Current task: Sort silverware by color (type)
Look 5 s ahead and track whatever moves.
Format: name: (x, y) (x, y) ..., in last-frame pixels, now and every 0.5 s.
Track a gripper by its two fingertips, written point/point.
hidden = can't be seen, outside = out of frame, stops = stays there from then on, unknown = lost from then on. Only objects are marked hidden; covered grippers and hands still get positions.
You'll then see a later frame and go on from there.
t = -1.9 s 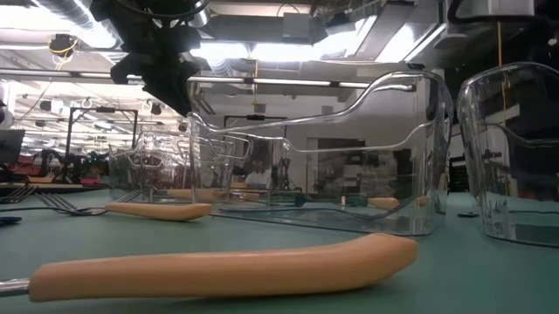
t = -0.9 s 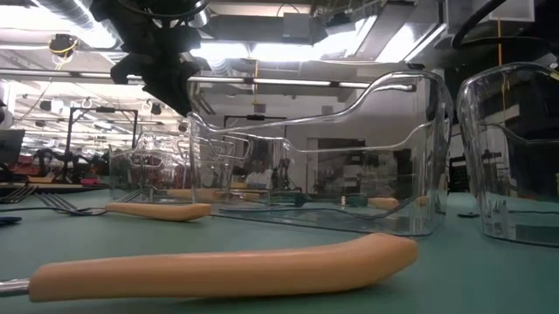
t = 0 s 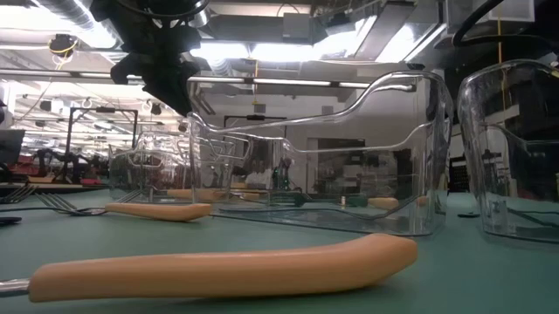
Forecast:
robot's right gripper: outside outside outside (506, 83)/(516, 83) (482, 124)/(492, 124) (463, 182)/(473, 183) (477, 206)/(488, 207) (472, 204)/(482, 206) (479, 214)/(490, 215) (479, 216)/(486, 217) (481, 216)/(481, 216)

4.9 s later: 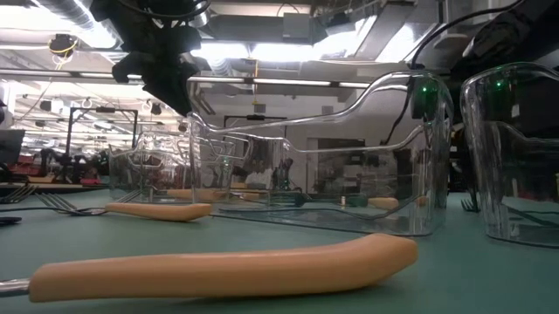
black fork: (500, 210) (493, 208) (486, 201) (414, 150) hidden hidden hidden (545, 15) (542, 53) (546, 109) (546, 140)
robot's right gripper: (480, 216)/(481, 216) (477, 212)/(477, 212) (438, 196)/(438, 196) (384, 146)/(384, 146) (347, 70)/(347, 70) outside outside outside outside outside outside

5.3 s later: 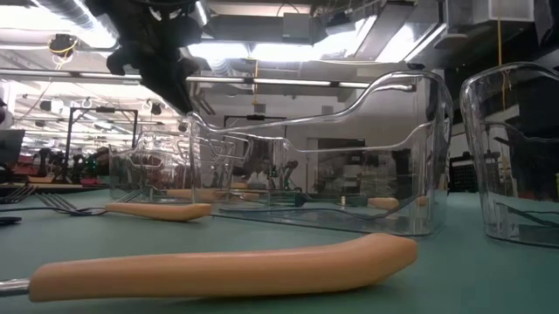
black fork: (546, 150) (546, 150) (546, 153) (546, 165) (545, 188) (543, 212) (543, 216) stops
dark blue fork: (4, 221) (4, 221) (4, 221) (4, 221) (4, 221) (4, 221) (4, 221) hidden hidden (206, 12) (253, 26)
robot's left gripper: (190, 111)/(188, 111) (183, 99)/(181, 99) (165, 85)/(162, 84) (114, 58)/(109, 54) outside outside outside outside outside outside (274, 29)/(273, 29)

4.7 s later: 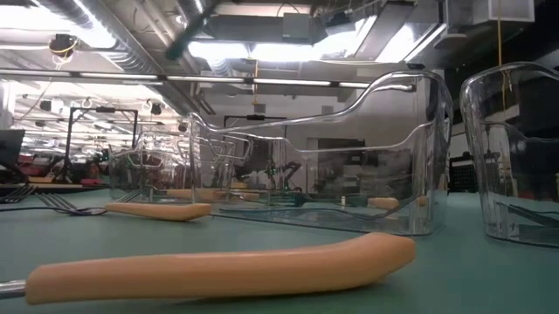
dark blue fork: (206, 12) (285, 35) (308, 69) (317, 138) (320, 172) (321, 198) (324, 209) stops
robot's left gripper: outside (289, 37)/(289, 37) (308, 72)/(308, 72) (313, 152)/(312, 152) (316, 196)/(316, 196) (319, 195)/(317, 196) (321, 188)/(317, 190) (333, 120)/(330, 119) (286, 57)/(282, 54) (251, 33)/(247, 31) (251, 33)/(248, 31)
robot's right gripper: outside outside outside (438, 22)/(435, 24) (413, 47)/(411, 47) (401, 65)/(400, 65) (397, 77)/(397, 76) (393, 92)/(393, 91) (394, 116)/(394, 116) (399, 164)/(398, 163) (397, 187)/(396, 187)

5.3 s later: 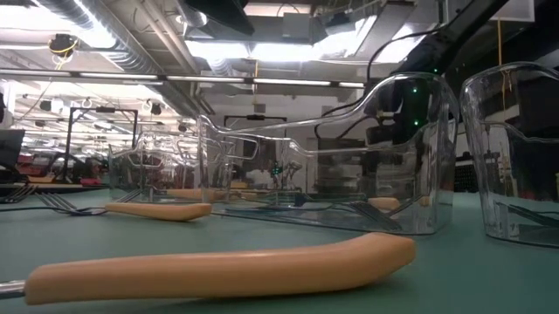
orange-handled fork: (377, 202) (377, 202) (377, 202) (405, 202) (417, 192) (390, 151) (329, 90) (275, 64) (248, 76) (237, 81) (230, 72)
robot's left gripper: (251, 33)/(248, 31) (252, 33)/(248, 30) (252, 33)/(248, 30) (235, 28)/(231, 26) (173, 14)/(169, 10) (141, 54)/(137, 51) (141, 75)/(137, 72) (142, 74)/(138, 71) (146, 77)/(143, 74) (168, 54)/(168, 52) (190, 55)/(194, 50)
robot's right gripper: (400, 195)/(398, 194) (395, 200)/(394, 199) (401, 207)/(399, 206) (402, 208)/(401, 208) (402, 205)/(402, 205) (382, 160)/(382, 160) (305, 72)/(305, 72) (252, 45)/(252, 45) (228, 65)/(228, 65) (227, 66)/(227, 66) (218, 54)/(218, 54)

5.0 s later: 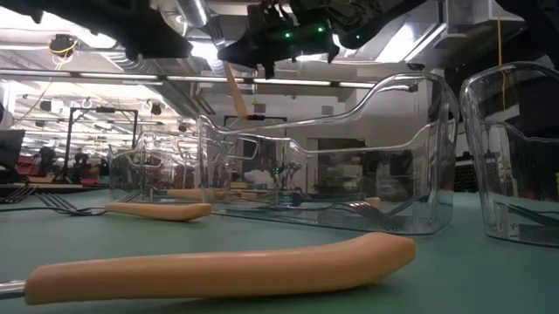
orange-handled fork: (230, 72) (223, 65) (222, 63) (219, 57) (218, 56) (218, 56) (218, 56) (201, 81) (184, 118) (181, 143) (176, 167)
robot's left gripper: (190, 55)/(194, 50) (214, 65)/(217, 60) (217, 55)/(220, 49) (218, 55)/(220, 49) (219, 52)/(219, 51) (219, 52)/(219, 51) (218, 54)/(219, 53) (203, 82)/(204, 80) (184, 115)/(186, 114) (177, 146)/(180, 144) (174, 162)/(179, 159)
robot's right gripper: (218, 54)/(218, 54) (210, 43)/(210, 43) (209, 40)/(209, 40) (206, 32)/(206, 32) (206, 27)/(206, 27) (206, 27)/(206, 27) (207, 26)/(208, 31) (241, 62)/(244, 69) (254, 84)/(257, 90) stops

